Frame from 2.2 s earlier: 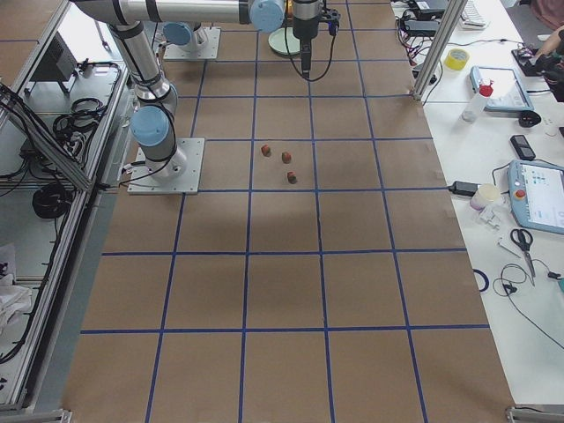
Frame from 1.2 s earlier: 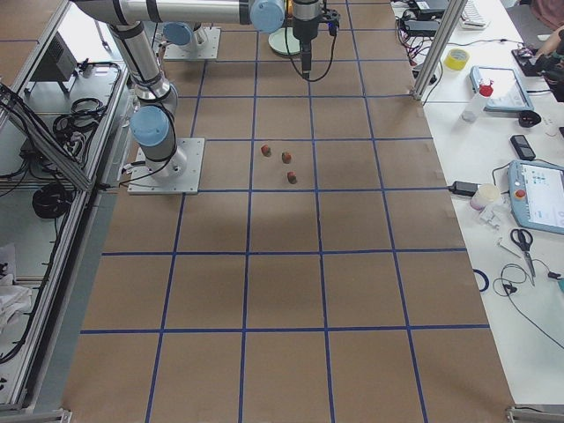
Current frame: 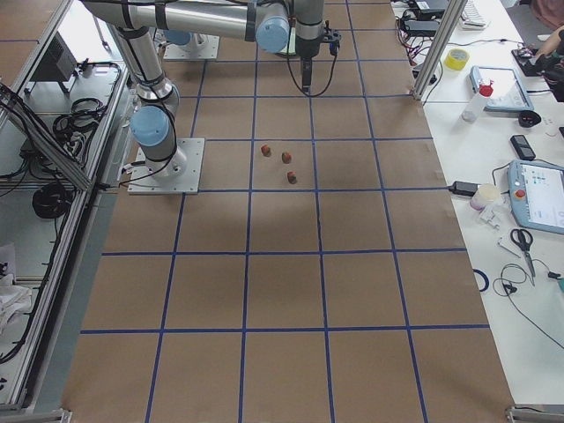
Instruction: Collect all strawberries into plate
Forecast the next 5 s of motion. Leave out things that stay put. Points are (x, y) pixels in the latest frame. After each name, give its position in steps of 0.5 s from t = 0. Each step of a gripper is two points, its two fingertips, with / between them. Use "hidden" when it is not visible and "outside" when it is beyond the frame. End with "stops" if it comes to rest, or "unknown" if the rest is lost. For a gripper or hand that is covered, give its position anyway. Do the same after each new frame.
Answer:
red strawberry: (292, 177) (292, 177) (292, 177) (292, 177) (297, 171) (303, 165) (302, 148) (296, 120) (289, 92) hidden hidden
robot's right gripper: (305, 71)/(306, 89) (298, 115)/(297, 134) (289, 154)/(289, 172) (290, 167)/(289, 185) (291, 173)/(291, 186) (297, 173)/(297, 180) (309, 139)/(308, 146) (298, 103)/(295, 108) (290, 82)/(286, 87) (293, 78)/(286, 89) (298, 95)/(290, 109)

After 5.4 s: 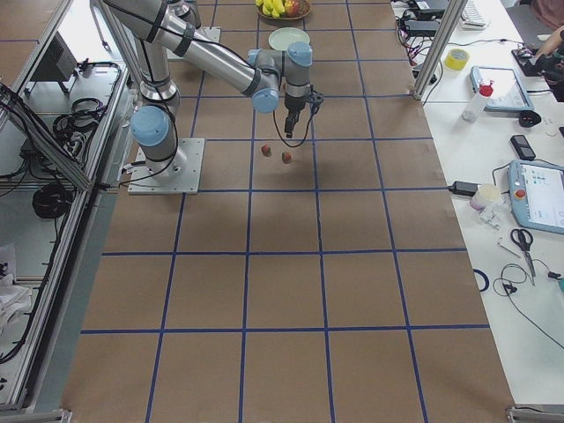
red strawberry: (286, 157) (286, 157) (286, 157) (288, 156) (290, 156) (294, 134) (297, 112) (296, 101) (295, 90) hidden hidden
robot's left gripper: outside outside/(319, 7) (313, 38)/(313, 48) (298, 68)/(297, 79) (290, 77)/(289, 88) (286, 81)/(285, 91) (286, 85)/(285, 89) (297, 71)/(296, 75) (308, 43)/(308, 47) (302, 37)/(302, 41) (292, 38)/(292, 41)
robot's right gripper: (295, 123)/(289, 137) (291, 145)/(287, 162) (288, 151)/(285, 164) (287, 155)/(285, 162) (295, 149)/(293, 155) (299, 125)/(296, 131) (300, 108)/(296, 113) (300, 97)/(296, 102) (297, 86)/(293, 91) (298, 84)/(291, 91) (304, 81)/(295, 94)

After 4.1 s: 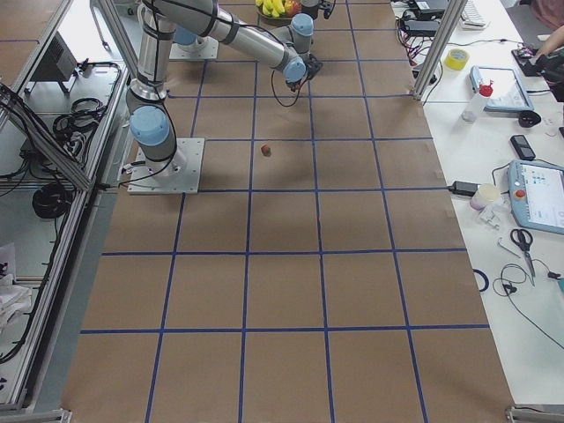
red strawberry: (294, 87) hidden hidden hidden hidden hidden hidden hidden (300, 84) (302, 74) (305, 65)
red strawberry: (266, 151) (266, 151) (266, 151) (266, 151) (266, 151) (266, 151) (266, 151) (266, 151) (268, 147) (272, 137) (277, 126)
robot's left gripper: (308, 39)/(308, 43) (299, 37)/(299, 41) (291, 38)/(291, 41) (297, 32)/(297, 41) (307, 42)/(309, 50) (303, 67)/(308, 75) (300, 74)/(305, 85) (298, 74)/(300, 86) (294, 79)/(296, 88) (295, 82)/(296, 86) (301, 74)/(302, 78)
robot's right gripper: (297, 85)/(293, 90) (299, 82)/(292, 91) (305, 82)/(297, 96) (300, 102)/(296, 117) (288, 120)/(288, 136) (277, 133)/(277, 150) (269, 142)/(269, 157) (265, 148)/(265, 156) (268, 146)/(267, 153) (276, 141)/(274, 147) (279, 129)/(277, 135)

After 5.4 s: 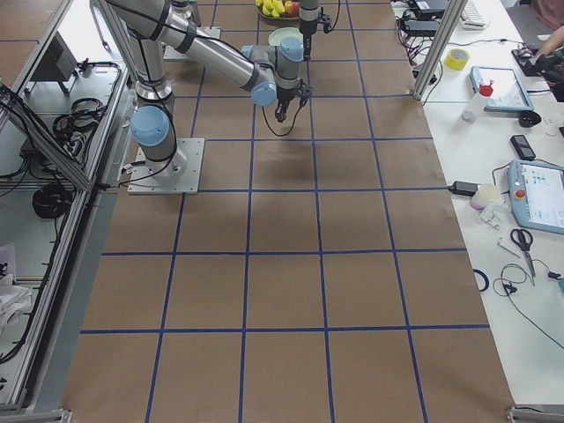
red strawberry: (307, 58) hidden hidden hidden hidden hidden hidden (283, 35) stops
red strawberry: (280, 118) (284, 102) (288, 86) (290, 82) stops
robot's left gripper: (306, 56)/(306, 60) (301, 36)/(301, 40) (291, 31)/(291, 35) (294, 31)/(293, 35) (298, 23)/(297, 33) (297, 39)/(299, 49) (293, 61)/(297, 70) (293, 69)/(299, 78) (292, 70)/(299, 79) (288, 71)/(303, 78) (283, 72)/(301, 77)
robot's right gripper: (282, 117)/(280, 122) (286, 95)/(283, 100) (292, 82)/(288, 86) (296, 78)/(289, 86) (301, 77)/(295, 90) (304, 82)/(301, 97) (311, 52)/(309, 69) (313, 44)/(314, 61) (310, 45)/(312, 62) (305, 45)/(307, 63) (304, 45)/(306, 62)

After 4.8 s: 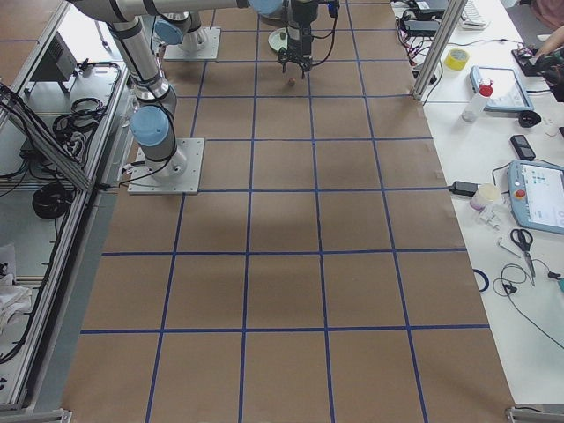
red strawberry: (292, 82) (292, 82) (292, 82) (292, 82) (292, 78) (293, 67) (294, 57) hidden hidden hidden hidden
robot's left gripper: (285, 71)/(303, 77) (281, 74)/(300, 77) (280, 80)/(298, 82) (283, 82)/(296, 83) (287, 83)/(294, 84) (289, 80)/(296, 81) (295, 60)/(302, 61) (294, 34)/(300, 36) (288, 27)/(293, 30) (289, 32)/(293, 35) (287, 26)/(298, 33)

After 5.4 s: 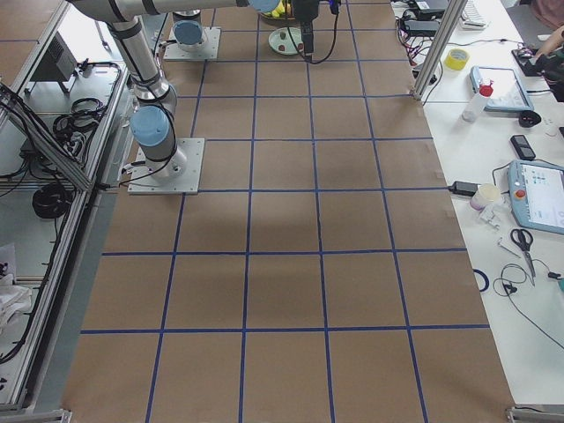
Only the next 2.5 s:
robot's left gripper: (294, 12)/(305, 21) outside outside outside outside outside

